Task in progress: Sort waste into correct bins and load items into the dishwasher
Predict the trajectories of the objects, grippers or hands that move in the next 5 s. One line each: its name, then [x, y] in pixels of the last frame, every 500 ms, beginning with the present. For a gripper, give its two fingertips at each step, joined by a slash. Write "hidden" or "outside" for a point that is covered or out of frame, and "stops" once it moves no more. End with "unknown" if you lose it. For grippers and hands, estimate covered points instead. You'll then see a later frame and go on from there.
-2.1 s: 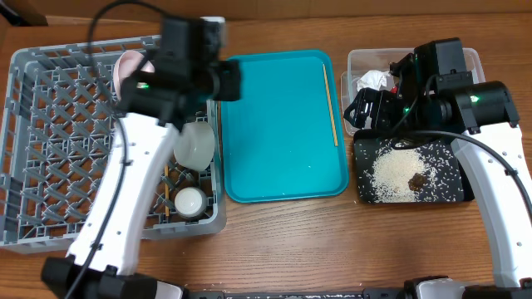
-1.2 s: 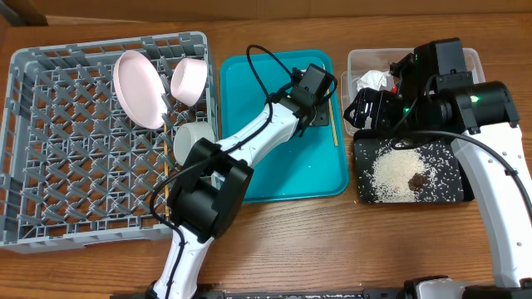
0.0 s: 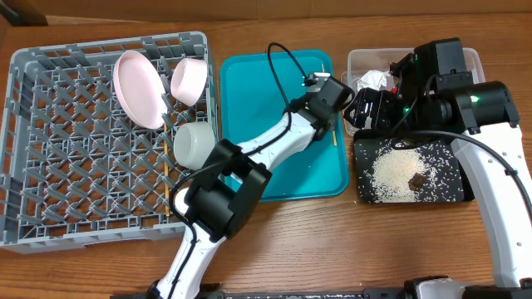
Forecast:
wooden chopstick: [329, 105] [328, 105] [324, 105] [299, 96] [238, 56] [196, 107] [165, 154] [168, 163] [174, 172] stops
robot's left gripper: [301, 107]/[327, 109] [304, 106]/[331, 109] [307, 109]/[325, 111] [293, 110]/[293, 110] [232, 61]/[233, 61] [168, 124]/[168, 124] [157, 160]/[157, 160] [156, 161]/[159, 161] [143, 159]/[159, 157] [152, 122]/[158, 121] [98, 97]/[162, 92]

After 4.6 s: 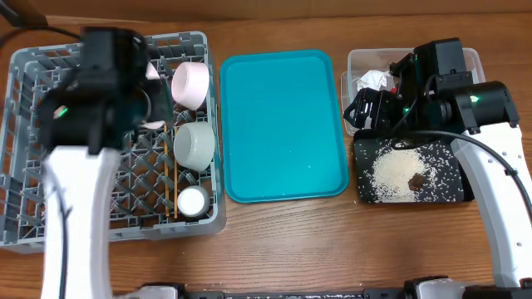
robot's left gripper: [147, 98]/[156, 96] [102, 103]/[165, 98] [116, 113]/[174, 107] [129, 104]/[183, 97] [143, 99]/[193, 92] [153, 100]/[200, 92] [158, 102]/[203, 94] [158, 102]/[203, 94] [158, 102]/[203, 94] [134, 61]/[186, 58] [155, 131]/[200, 135]
robot's right gripper: [346, 116]/[385, 128] [346, 116]/[385, 128] [351, 93]/[391, 103] [406, 110]/[456, 110] [401, 158]/[445, 158] [396, 164]/[438, 164] stops

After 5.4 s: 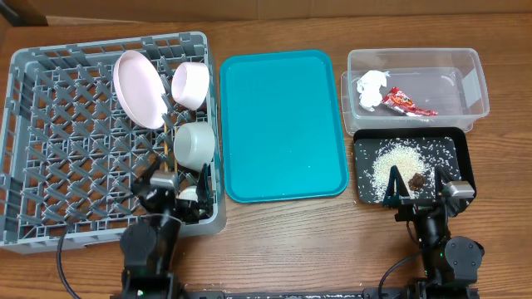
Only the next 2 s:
robot's left gripper: [160, 161]/[204, 166] [162, 173]/[206, 180] stops

